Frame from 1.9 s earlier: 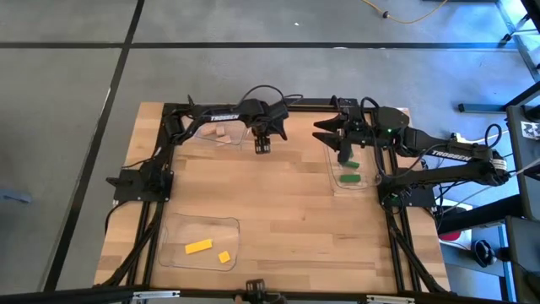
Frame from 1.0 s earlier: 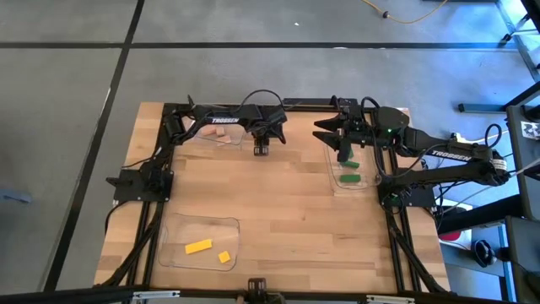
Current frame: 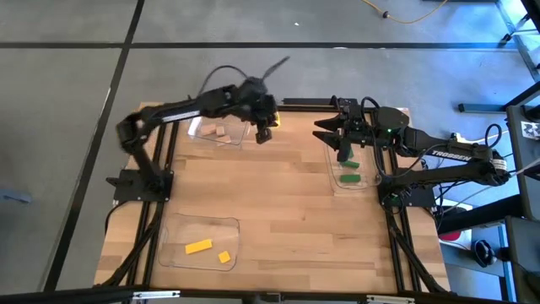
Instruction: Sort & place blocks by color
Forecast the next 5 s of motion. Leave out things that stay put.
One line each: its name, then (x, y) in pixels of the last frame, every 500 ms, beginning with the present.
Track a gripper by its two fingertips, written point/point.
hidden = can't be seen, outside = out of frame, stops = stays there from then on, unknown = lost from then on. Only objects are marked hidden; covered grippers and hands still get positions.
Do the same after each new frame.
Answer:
yellow arch block: (274, 119) (250, 129) (233, 138) (235, 148) hidden hidden hidden hidden (199, 231) stops
robot's left gripper: (276, 124)/(277, 125) (248, 137)/(248, 138) (229, 139)/(229, 141) (230, 139)/(229, 140) (225, 211)/(224, 212) (198, 249)/(198, 250) (199, 236)/(197, 238) (198, 235)/(195, 242) (224, 169)/(224, 177) (237, 145)/(237, 145) (234, 140)/(234, 140)

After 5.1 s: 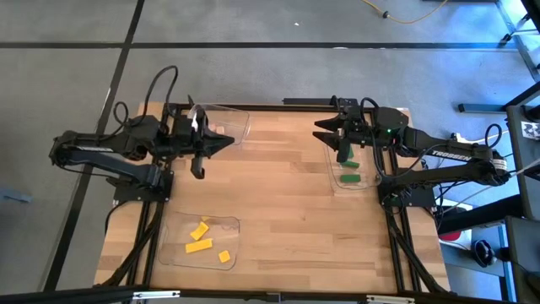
robot's left gripper: (234, 140)/(234, 140) (230, 141)/(230, 141) (211, 145)/(211, 145) (207, 153)/(207, 153) (214, 169)/(214, 169) stops
robot's right gripper: (313, 133)/(314, 124) (313, 133)/(314, 124) (313, 133)/(314, 124) (313, 133)/(314, 124) (313, 134)/(314, 125) (313, 138)/(314, 130) (330, 143)/(330, 142) (333, 168)/(333, 168) (351, 170)/(351, 170) (348, 180)/(348, 180) (345, 192)/(345, 192)

